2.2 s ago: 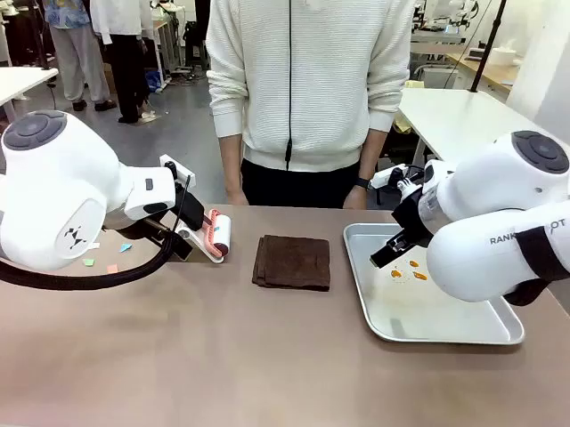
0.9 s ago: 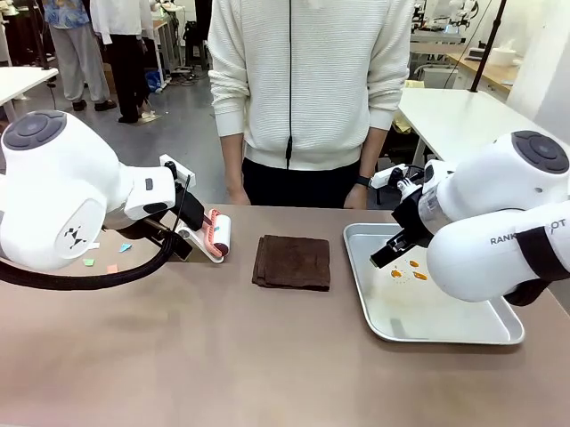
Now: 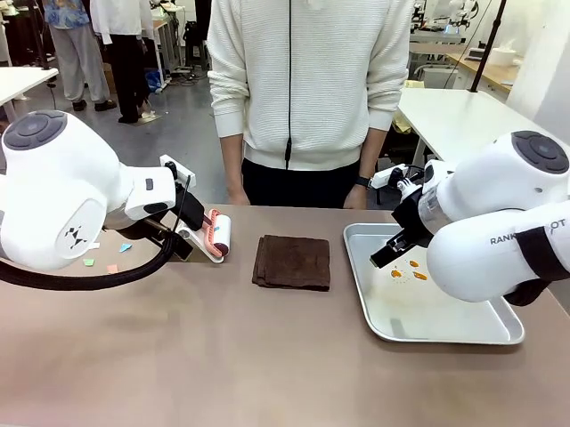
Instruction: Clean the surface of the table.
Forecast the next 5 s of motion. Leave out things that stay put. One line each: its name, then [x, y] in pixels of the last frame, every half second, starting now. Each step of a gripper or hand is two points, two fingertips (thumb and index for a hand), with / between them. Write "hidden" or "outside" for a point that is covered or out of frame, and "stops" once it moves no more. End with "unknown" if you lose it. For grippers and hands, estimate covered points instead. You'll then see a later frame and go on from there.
robot's left gripper: [187, 258]/[156, 238] [184, 263]/[146, 256] [137, 197]/[101, 214] outside outside outside outside outside [36, 166]/[18, 182] [127, 173]/[103, 183] [152, 187]/[129, 197]
robot's right gripper: [402, 241]/[373, 261] [417, 262]/[383, 268] [438, 242]/[414, 219] [524, 224]/[520, 183] outside outside outside outside [526, 226]/[522, 203] [415, 228]/[392, 214] [351, 243]/[322, 222]

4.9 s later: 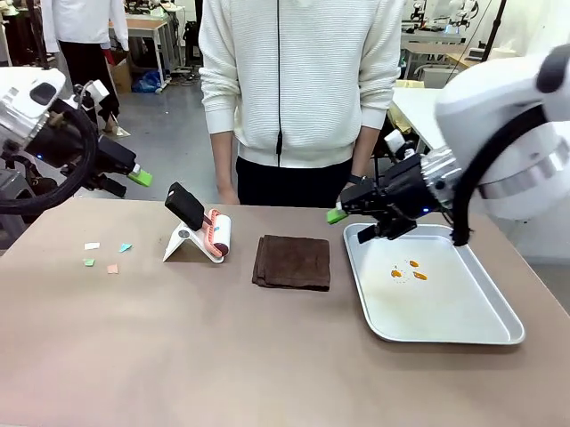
robot's left gripper: [150, 185]/[128, 195] [155, 190]/[132, 201] [157, 188]/[133, 201] [174, 179]/[150, 202] [186, 189]/[161, 211] [190, 193]/[164, 214] [191, 195]/[165, 215] [191, 197]/[167, 215] [190, 201]/[174, 213] [186, 206]/[180, 210] [186, 206]/[180, 210]
robot's right gripper: [356, 240]/[328, 220] [349, 249]/[319, 227] [349, 247]/[319, 224] [334, 240]/[304, 221] [328, 254]/[296, 236] [335, 264]/[300, 252] [334, 263]/[300, 252] [334, 263]/[299, 254] [319, 262]/[311, 261] stops

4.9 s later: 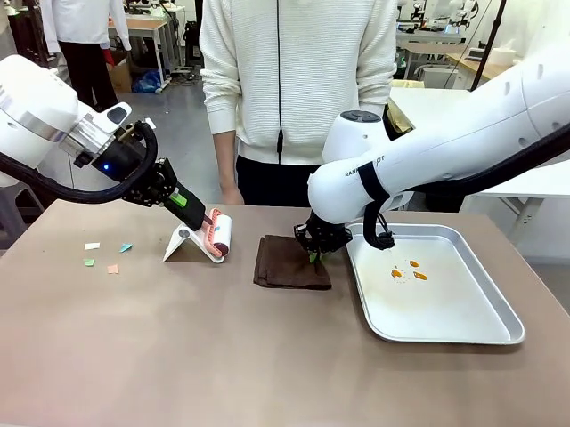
lint roller with black handle: [202, 221] [206, 212] [202, 198] [174, 178] [102, 172] [24, 200] [1, 215] [3, 231] stops
brown cloth: [291, 262] [289, 262] [287, 252] [309, 235] [366, 241] [451, 228] [551, 277] [550, 258] [553, 262] stops
hand on the right: outside outside [339, 207]/[346, 220] [339, 207]/[346, 220] [339, 207]/[346, 220] [339, 207]/[346, 220] [339, 207]/[346, 220] [339, 207]/[346, 220] [339, 207]/[346, 220] [338, 188]/[338, 199] [359, 178]/[369, 193]
robot's left gripper: [186, 206]/[180, 210] [187, 202]/[182, 206] [187, 188]/[182, 193] [151, 165]/[149, 172] [61, 156]/[64, 167] outside outside outside outside stops
robot's right gripper: [315, 261]/[313, 260] [314, 260]/[312, 260] [300, 239]/[299, 238] [307, 209]/[307, 207] [366, 224]/[366, 221] [467, 197]/[467, 194] outside outside stops

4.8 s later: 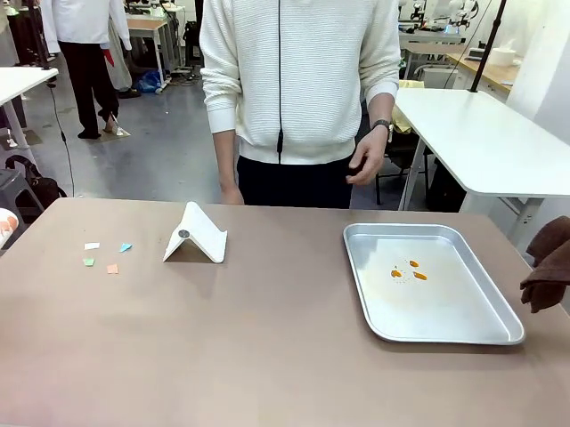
brown cloth: [554, 263] [554, 263] [554, 263] [552, 264] [537, 259] [482, 239] [464, 244] [445, 262] [444, 266] [431, 267] [415, 272]
hand on the left: [243, 206]/[238, 218] [242, 206]/[237, 218] [241, 206]/[236, 218] [242, 206]/[237, 218] [243, 207]/[238, 218] [243, 207]/[238, 219] [242, 207]/[236, 219] [239, 207]/[233, 219] [234, 208]/[229, 220] [226, 209]/[222, 221] [223, 212]/[219, 224]
hand on the right: [350, 166]/[346, 179] [373, 195]/[403, 215] [374, 195]/[405, 216] [374, 194]/[405, 216] [373, 194]/[404, 215] [371, 195]/[401, 217] [367, 196]/[396, 218] [363, 196]/[391, 217] [359, 195]/[387, 216] [350, 203]/[364, 216] [347, 210]/[353, 220]
robot's right gripper: outside outside outside outside outside [493, 212]/[493, 209] [470, 222]/[469, 220] [449, 248]/[447, 246] [430, 260]/[429, 259] [415, 266]/[413, 265] [395, 271]/[393, 269]

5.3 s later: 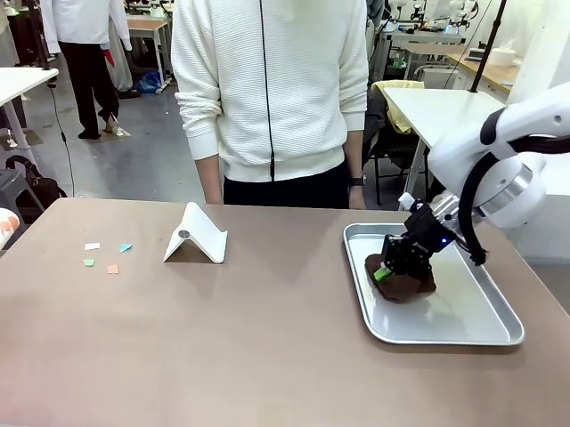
brown cloth: [401, 278] [397, 284] [400, 285] [415, 279] [427, 274] [432, 271] [429, 259] [455, 233] [497, 218] [500, 217] [503, 217]
hand on the left: [224, 215]/[220, 227] [228, 211]/[223, 223] [241, 209]/[236, 221] [250, 209]/[244, 221] stops
robot's right gripper: [378, 279]/[377, 278] [379, 292]/[377, 292] [385, 296]/[383, 296] [397, 288]/[395, 288] [418, 274]/[416, 273] [420, 267]/[418, 266] [419, 247]/[418, 245] [470, 204]/[470, 201] [522, 187]/[524, 183] stops

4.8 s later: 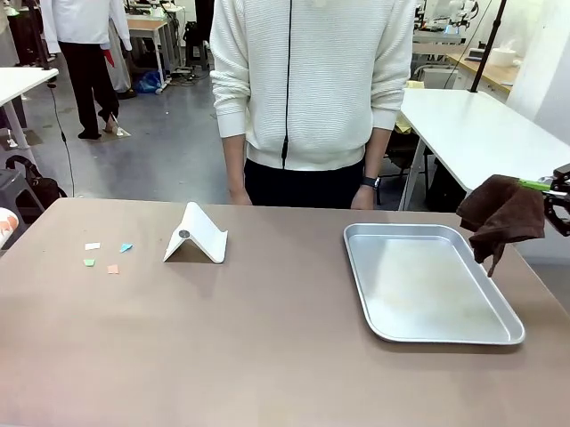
lint roller with black handle: [2, 228] [2, 228] [2, 228] [4, 244] [9, 233] [21, 243] [27, 257] [37, 257] [53, 251] [72, 246] [92, 242]
white paper scrap: [92, 246] [92, 246] [92, 246] [92, 246] [92, 246] [92, 246] [92, 246] [92, 246] [92, 246] [103, 236] [124, 228]
green paper scrap: [89, 262] [89, 262] [89, 262] [89, 262] [89, 262] [89, 262] [89, 262] [89, 262] [85, 253] [101, 247] [110, 243]
robot's left gripper: outside outside outside outside outside outside outside outside [20, 249]/[15, 257] [42, 245]/[37, 252] [62, 240]/[57, 248]

